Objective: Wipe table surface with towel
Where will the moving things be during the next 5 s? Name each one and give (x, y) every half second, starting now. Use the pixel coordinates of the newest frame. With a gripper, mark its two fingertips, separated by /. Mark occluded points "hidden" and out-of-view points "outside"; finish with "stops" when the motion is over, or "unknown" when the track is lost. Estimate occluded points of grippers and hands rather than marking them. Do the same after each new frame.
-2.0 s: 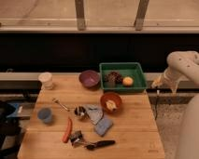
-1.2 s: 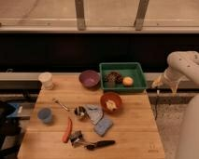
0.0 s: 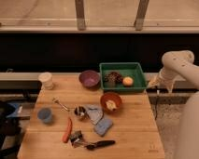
red bowl: (111, 102) (111, 102) (111, 102) (111, 102) (111, 102) (111, 102) (111, 102) (111, 102) (112, 102) (114, 100) (114, 100)
pale food piece: (111, 105) (111, 105) (111, 105) (111, 105) (111, 105) (111, 105) (111, 105) (111, 105) (112, 104) (114, 103) (114, 103)
robot's right gripper: (151, 87)/(171, 93) (134, 92)/(154, 95) (119, 96)/(138, 94) (114, 100)/(126, 97) (111, 101)/(127, 97) (96, 106)/(111, 99) (81, 118)/(95, 108) (84, 118)/(98, 109) (88, 117)/(101, 108) (92, 115)/(105, 107) (93, 116)/(103, 110)

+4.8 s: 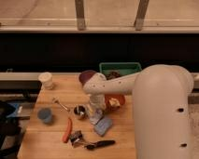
grey-blue towel: (95, 114) (96, 113) (101, 110) (95, 108) (95, 108) (97, 108) (96, 108) (93, 107) (97, 107) (98, 107) (88, 105)
blue sponge: (104, 126) (104, 126) (105, 126) (105, 126) (106, 127) (108, 128) stops
robot's right gripper: (92, 116)/(105, 108) (96, 114)/(101, 111) (104, 111)/(105, 110) (97, 107)/(98, 107) (91, 111)/(92, 110) (102, 112)/(103, 111) (99, 107)/(100, 107) (88, 106)/(89, 106) (95, 110)/(96, 109) (101, 106)/(102, 106) (91, 103)/(92, 103)

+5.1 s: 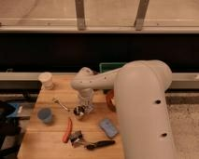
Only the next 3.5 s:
grey-blue towel: (86, 106) (90, 110) (98, 110) (93, 110) (88, 110) (95, 107) (92, 103) (83, 101)
robot's right gripper: (89, 104)/(90, 104) (92, 110)/(93, 109) (99, 108)/(100, 107) (90, 104)/(91, 103) (87, 107)/(88, 106) (100, 106)/(101, 106) (96, 103)/(97, 102) (85, 101)/(86, 100)

